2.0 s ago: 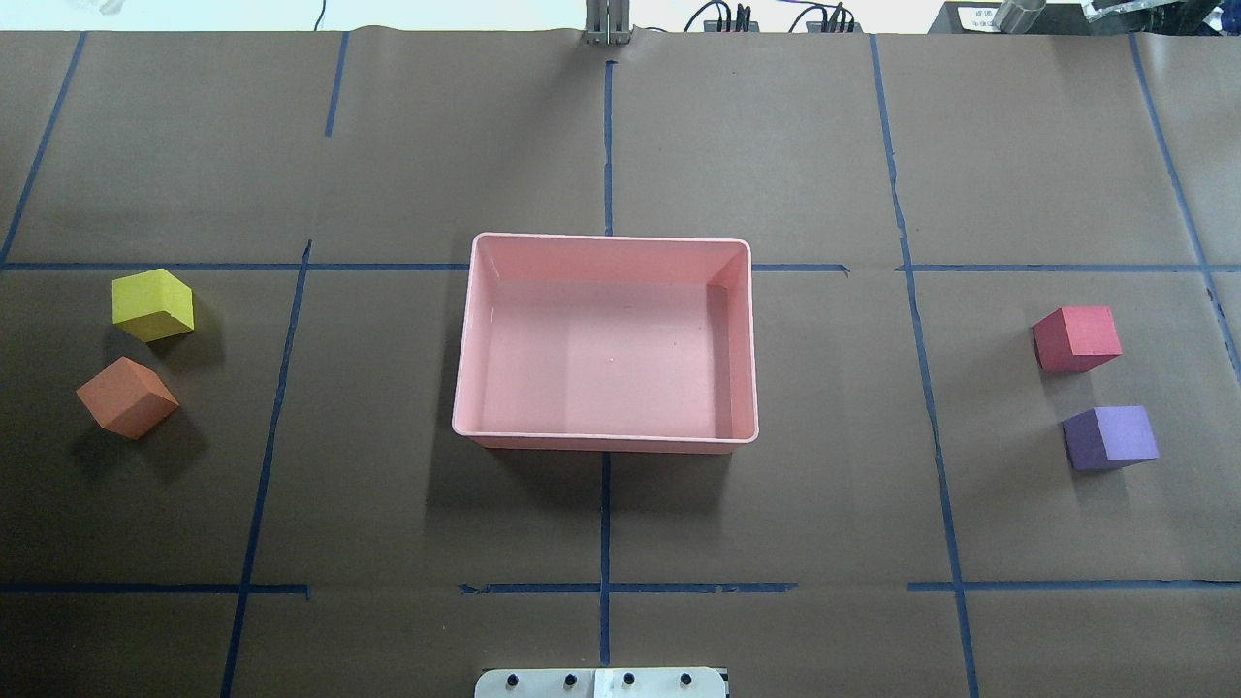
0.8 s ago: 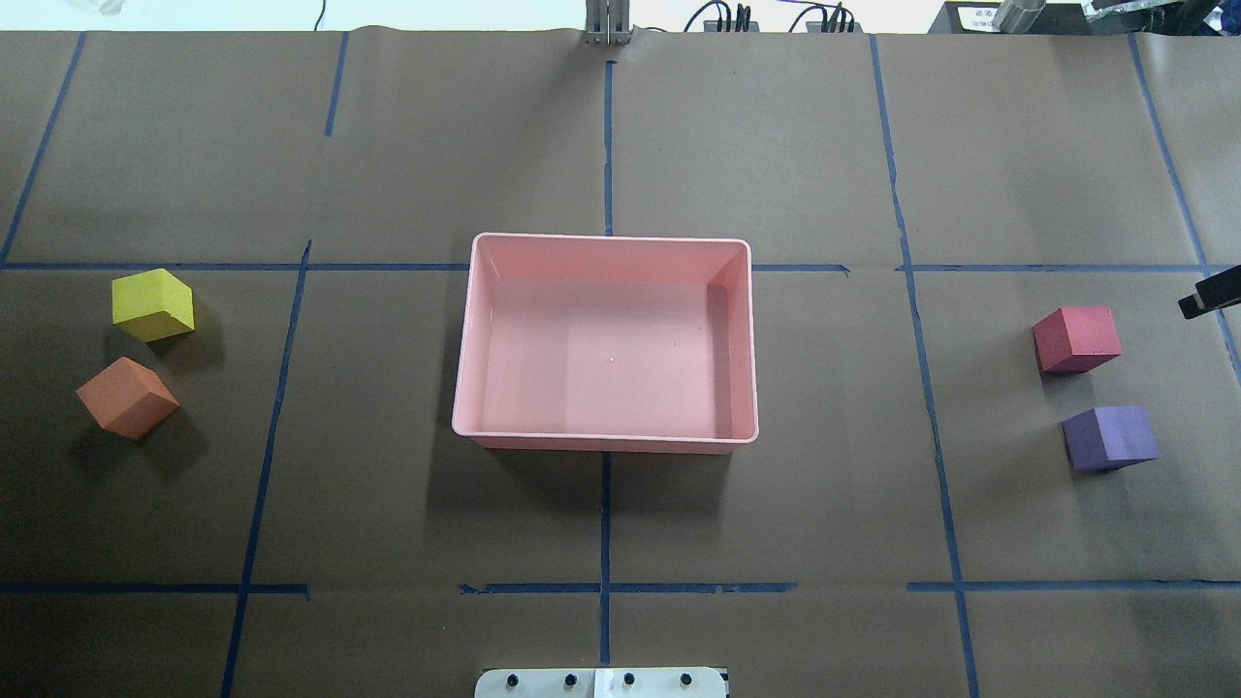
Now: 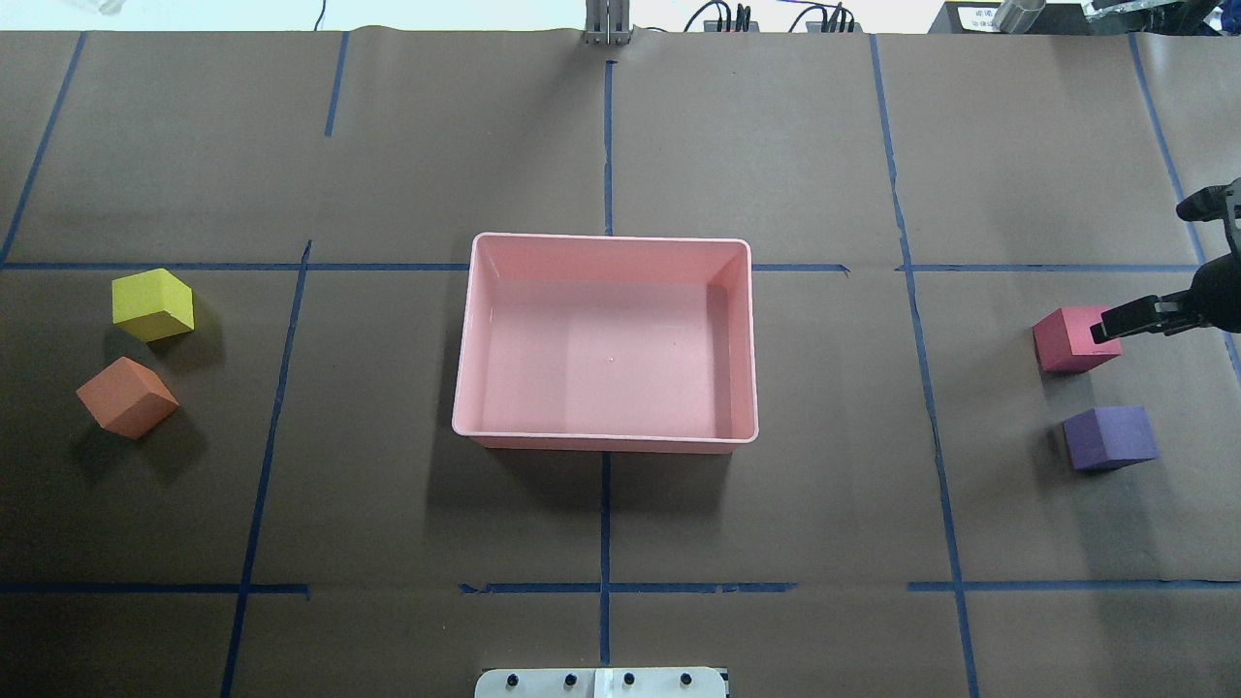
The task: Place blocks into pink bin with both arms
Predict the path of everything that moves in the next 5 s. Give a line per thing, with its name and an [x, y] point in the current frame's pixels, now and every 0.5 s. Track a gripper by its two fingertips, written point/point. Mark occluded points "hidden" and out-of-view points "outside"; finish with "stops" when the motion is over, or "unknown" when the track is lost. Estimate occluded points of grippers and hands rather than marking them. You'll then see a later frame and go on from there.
red block: [1076, 339] [1076, 339] [1071, 339] [1007, 320] [840, 264] [724, 271] [625, 364] [638, 364] [652, 361] stops
robot's left gripper: outside outside outside outside outside outside outside outside [10, 267]/[83, 259] [98, 282]/[167, 271] [124, 308]/[192, 299]
robot's right gripper: [1078, 346]/[1143, 337] [1055, 349]/[1119, 339] [1032, 352]/[1090, 342] [985, 316]/[1026, 309] [809, 262]/[854, 266] [638, 292]/[688, 303] [587, 323]/[666, 338] [683, 253]/[764, 257] [836, 187]/[916, 178] [910, 185]/[989, 172] [918, 190]/[997, 177]

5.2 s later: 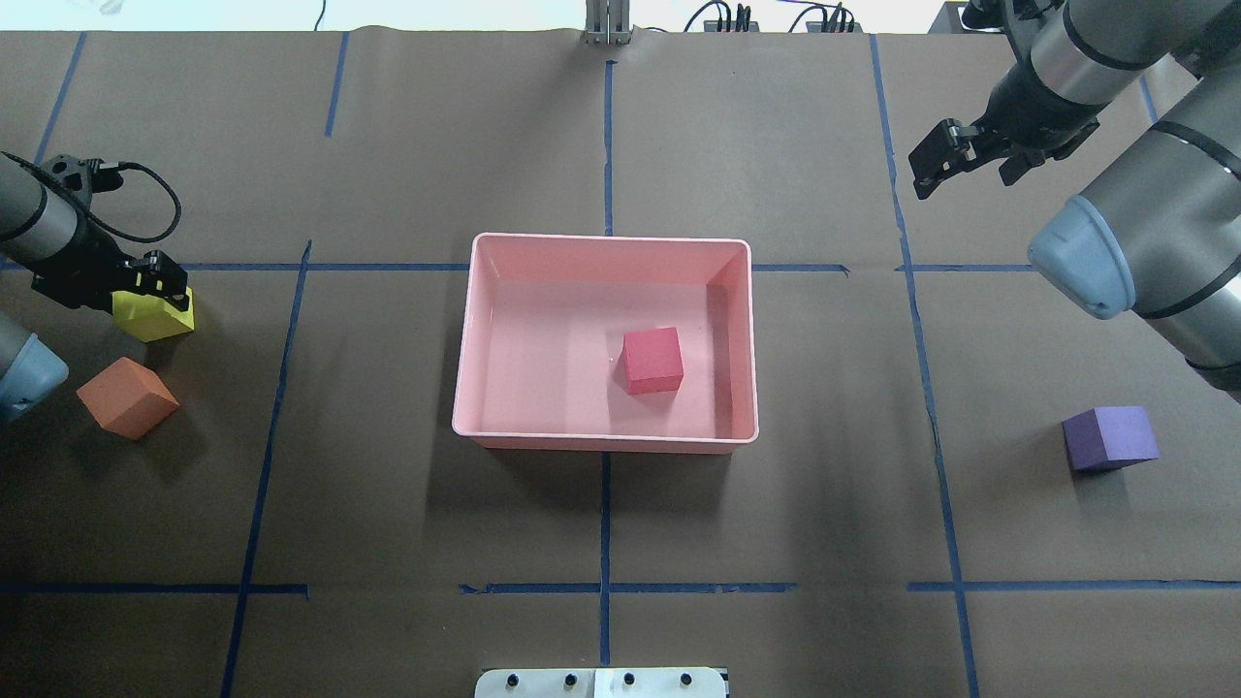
yellow block: [153, 304] [217, 264] [282, 224] [373, 217] [524, 283] [546, 292] [563, 299] [576, 304] stops
purple block: [1109, 438] [1109, 438] [1109, 438] [1109, 438] [1109, 438] [1109, 438] [1109, 438] [1105, 436] [1067, 413] [954, 346] [840, 302]
robot's left gripper: [128, 313]/[191, 305] [150, 298]/[195, 294] [220, 230]/[267, 226] [404, 229]/[455, 218] [501, 290]/[574, 277] [502, 295]/[583, 280] [501, 295]/[581, 280] [500, 296]/[581, 282] [488, 300]/[569, 288] [407, 288]/[486, 295] [252, 255]/[321, 282]
robot's right gripper: [920, 191]/[999, 179] [941, 211]/[1019, 197] [1014, 273]/[1091, 252] [1093, 343]/[1165, 318] [1140, 387]/[1213, 369] [1105, 401]/[1174, 393] [1088, 428]/[1157, 421] [1085, 449]/[1152, 441] [1049, 430]/[1093, 424] [914, 349]/[961, 348] [757, 293]/[811, 300]

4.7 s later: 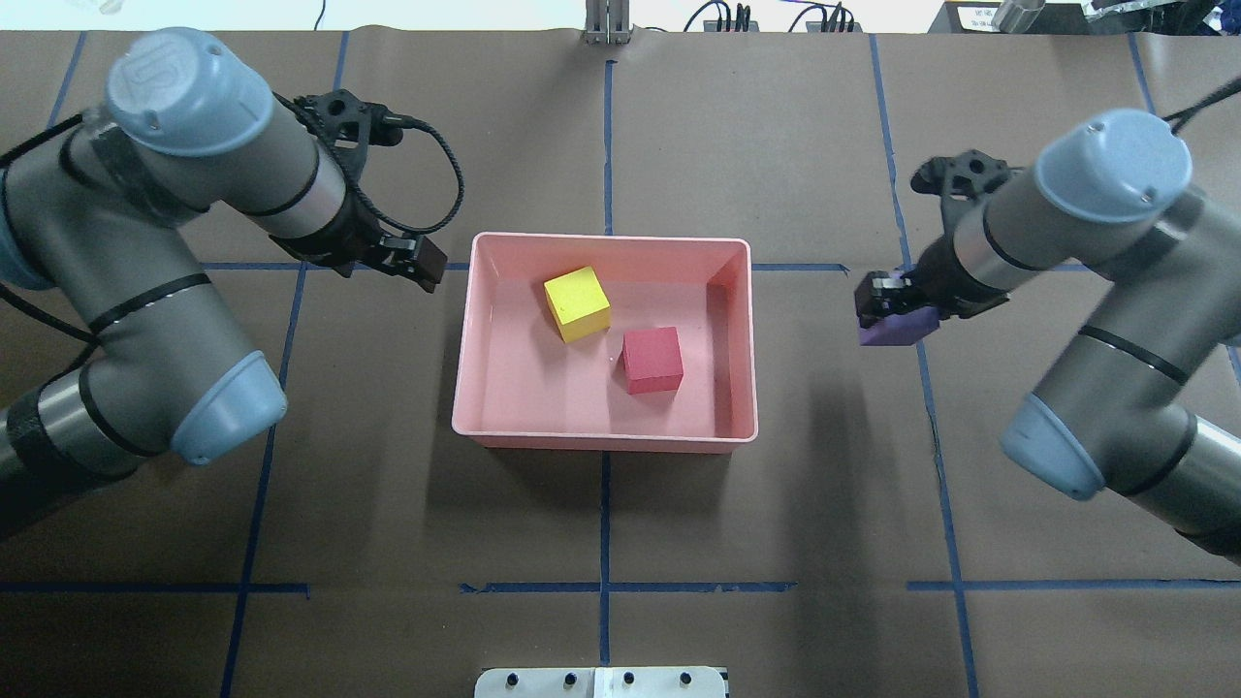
purple block: [900, 316] [798, 293] [599, 360] [590, 392] [587, 403] stops
orange block: hidden [128, 397] [128, 397] [128, 397] [128, 397] [135, 401] [139, 407] [140, 407] [140, 407] [147, 405] [182, 399]
robot's left gripper: [352, 272]/[427, 288] [185, 255]/[250, 287] [101, 293]/[159, 329] [78, 321]/[134, 358] [100, 352]/[147, 393] [117, 380]/[160, 422] [99, 378]/[143, 420] [84, 375]/[132, 416] [107, 395]/[152, 437] [129, 406]/[165, 440] [137, 390]/[168, 416]
robot's right gripper: [847, 313]/[897, 315] [690, 308]/[746, 320] [561, 354]/[620, 371] [538, 375]/[619, 396] [553, 380]/[632, 402] [565, 386]/[644, 407] [567, 388]/[646, 409] [577, 397]/[655, 417] [592, 409]/[670, 428] [593, 411]/[672, 430] [610, 391]/[692, 406]

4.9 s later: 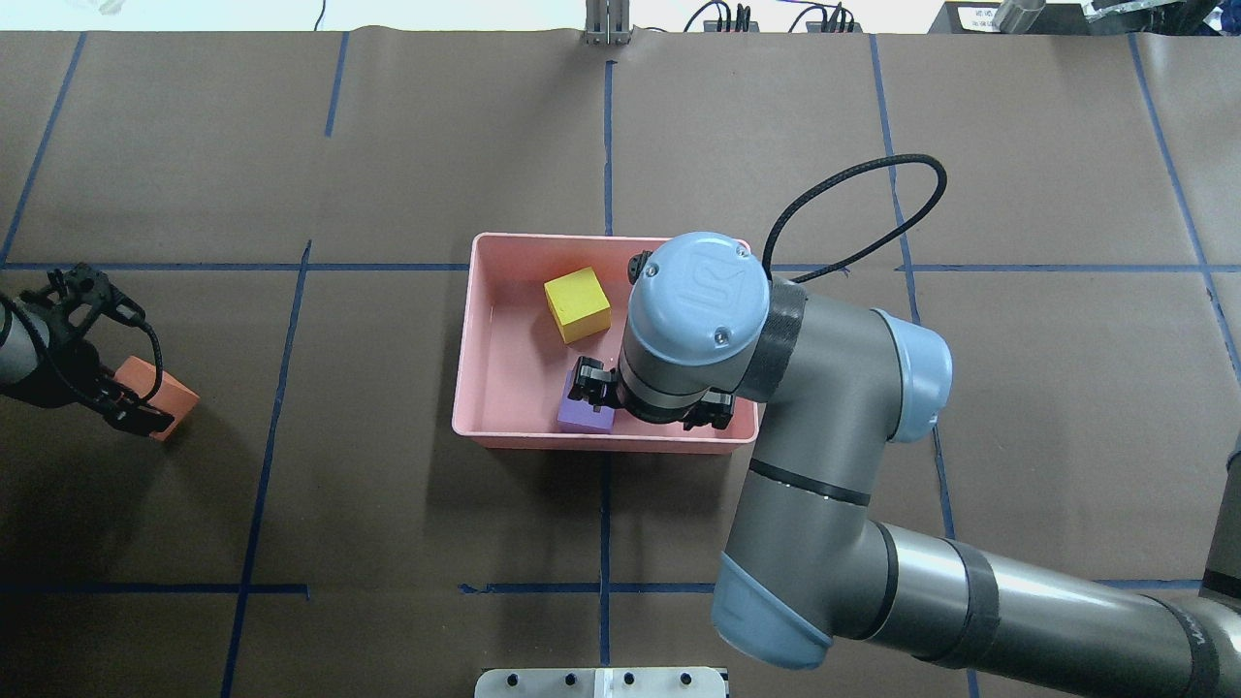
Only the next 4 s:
orange block: [153, 399] [268, 398] [383, 397] [497, 396] [505, 397] stops
robot's left gripper: [139, 400]/[168, 426] [176, 336]/[215, 356] [324, 305]/[374, 315] [449, 345]/[519, 352] [382, 313]/[464, 332] [173, 207]/[242, 248] outside outside outside
robot's right gripper: [602, 403]/[683, 419] [672, 348]/[755, 356] [811, 290]/[893, 286] [955, 277]/[1033, 259] [1088, 294]/[1161, 265] outside outside outside outside

